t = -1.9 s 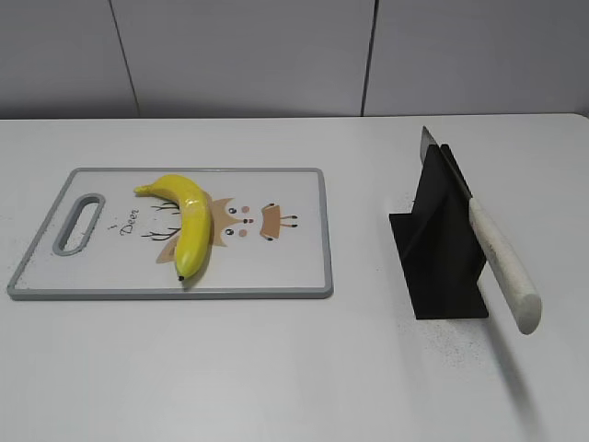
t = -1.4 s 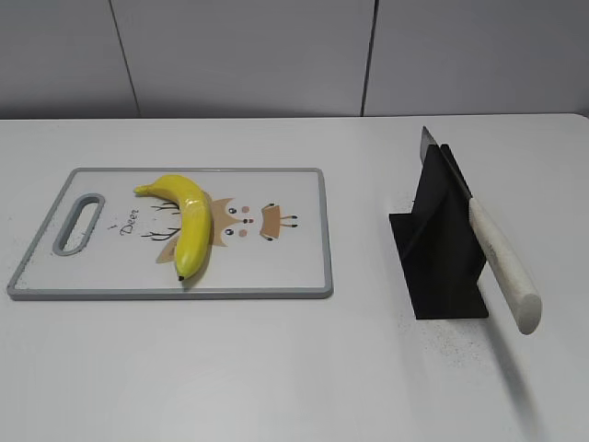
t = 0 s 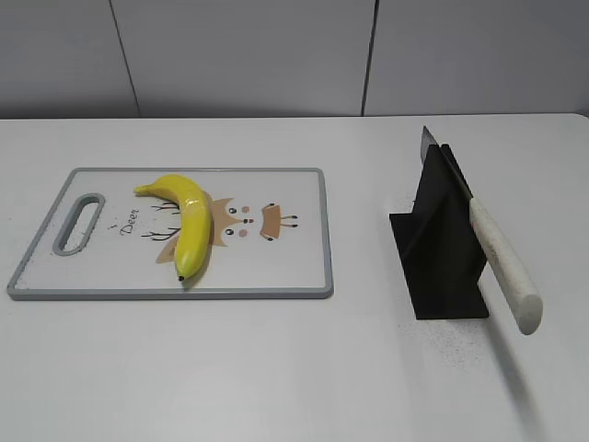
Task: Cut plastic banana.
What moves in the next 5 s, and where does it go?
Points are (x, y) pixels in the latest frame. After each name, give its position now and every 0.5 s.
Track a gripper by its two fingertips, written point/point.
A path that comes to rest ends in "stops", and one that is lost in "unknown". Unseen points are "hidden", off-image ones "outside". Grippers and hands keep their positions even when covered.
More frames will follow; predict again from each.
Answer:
kitchen knife with white handle: (478, 223) (478, 223) (478, 223) (478, 223) (477, 223) (482, 216) (489, 179) (465, 127) (442, 75) (347, 75) (241, 92)
robot's left gripper: outside outside outside outside outside outside outside outside outside outside (9, 38)/(17, 102)
robot's right gripper: outside outside (482, 247)/(539, 243) (475, 285)/(523, 283) (466, 285)/(494, 287) (476, 284)/(494, 286) (507, 247)/(526, 249) (554, 119)/(573, 116) (534, 97)/(544, 86) (432, 121)/(432, 109) (330, 110)/(329, 99)

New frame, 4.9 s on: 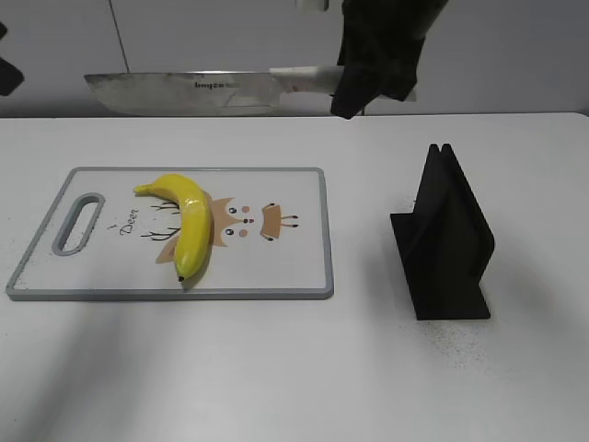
kitchen knife with white handle: (248, 89) (217, 111) (207, 123) (209, 131) (221, 167) (229, 176) (222, 132) (233, 122) (274, 91) (316, 60) (361, 48)
robot's left gripper: outside (58, 53)/(61, 111) (103, 109)/(99, 151) (107, 137)/(107, 138) (140, 187)/(140, 188) (151, 208)/(151, 209) (131, 142)/(131, 144) (136, 97)/(143, 139) (53, 8)/(95, 46) outside outside
robot's right gripper: (342, 112)/(341, 101) (302, 136)/(301, 126) (291, 140)/(290, 130) (290, 138)/(289, 128) (298, 184)/(297, 175) (303, 209)/(303, 200) (303, 152)/(302, 142) (306, 133)/(305, 123) (319, 111)/(321, 101) (340, 57)/(351, 50) (384, 88)/(398, 84)

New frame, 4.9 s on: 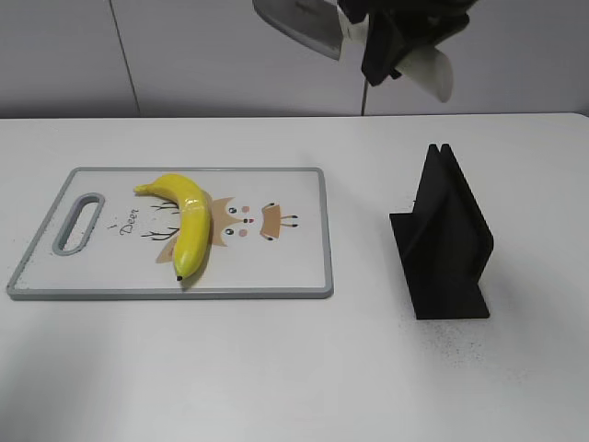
kitchen knife with white handle: (348, 37) (403, 85) (459, 134) (523, 154) (534, 173) (526, 192) (503, 211) (480, 229) stops
robot's right gripper: (369, 71)/(383, 67) (429, 144)/(445, 140) (471, 186)/(490, 183) (542, 211)/(563, 211) (551, 264)/(572, 264) (526, 250)/(546, 250) (489, 274)/(507, 274) (469, 272)/(514, 273) (486, 215)/(558, 209) outside outside

